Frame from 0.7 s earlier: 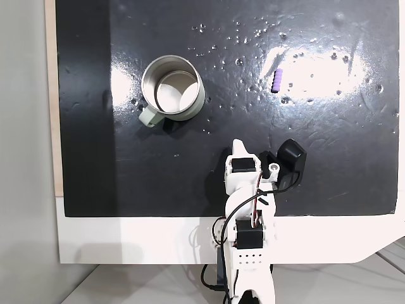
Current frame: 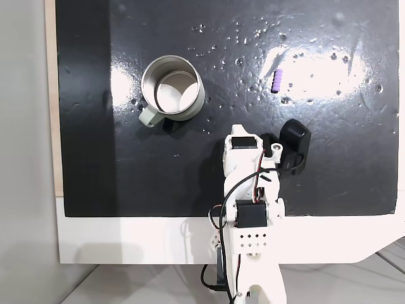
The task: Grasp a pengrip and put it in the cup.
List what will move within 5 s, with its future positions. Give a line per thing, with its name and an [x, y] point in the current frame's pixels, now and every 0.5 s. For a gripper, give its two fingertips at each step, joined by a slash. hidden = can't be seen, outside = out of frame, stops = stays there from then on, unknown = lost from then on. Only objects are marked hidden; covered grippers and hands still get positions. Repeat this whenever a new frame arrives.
gripper: [239, 126]/[239, 126] [240, 106]/[240, 106] [247, 96]/[247, 96] [261, 81]/[261, 81] [269, 71]/[269, 71] [274, 71]/[272, 66] [280, 83]/[273, 77] [282, 89]/[272, 83] [282, 85]/[269, 79] [281, 90]/[270, 86] [285, 88]/[284, 88]

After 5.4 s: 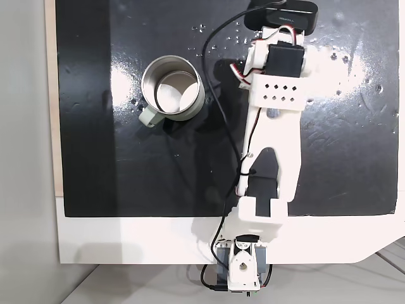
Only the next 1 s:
gripper: [264, 84]/[263, 83] [204, 81]/[203, 80] [174, 80]/[173, 80]

